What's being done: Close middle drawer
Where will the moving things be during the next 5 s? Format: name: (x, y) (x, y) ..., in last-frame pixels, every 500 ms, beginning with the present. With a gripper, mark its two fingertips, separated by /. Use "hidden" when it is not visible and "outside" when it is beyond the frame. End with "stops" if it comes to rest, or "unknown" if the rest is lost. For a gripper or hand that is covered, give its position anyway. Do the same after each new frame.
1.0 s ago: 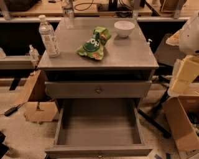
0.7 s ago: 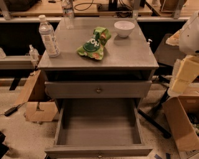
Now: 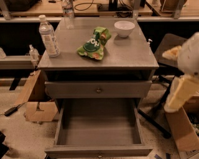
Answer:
grey wooden drawer: (99, 130) (99, 130) (99, 130) (99, 130) (99, 130) (99, 130) (99, 130) (99, 128) (98, 124) (99, 121) (99, 117)
robot gripper: (163, 55)/(167, 110) (155, 94)/(157, 131) (146, 138)/(147, 143) (145, 139)/(146, 143) (144, 141)/(144, 143) (140, 153)/(140, 155) (135, 158)/(136, 158) (126, 154)/(127, 157) (123, 148)/(123, 152) (123, 148)/(124, 152) (121, 144)/(121, 147)

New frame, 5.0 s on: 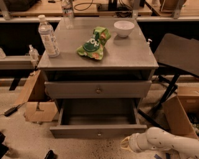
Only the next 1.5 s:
grey wooden drawer: (99, 117) (99, 113) (99, 110) (99, 108)
robot gripper: (121, 144)/(121, 147) (114, 132)/(115, 135) (113, 129)/(114, 131) (112, 124)/(112, 127)

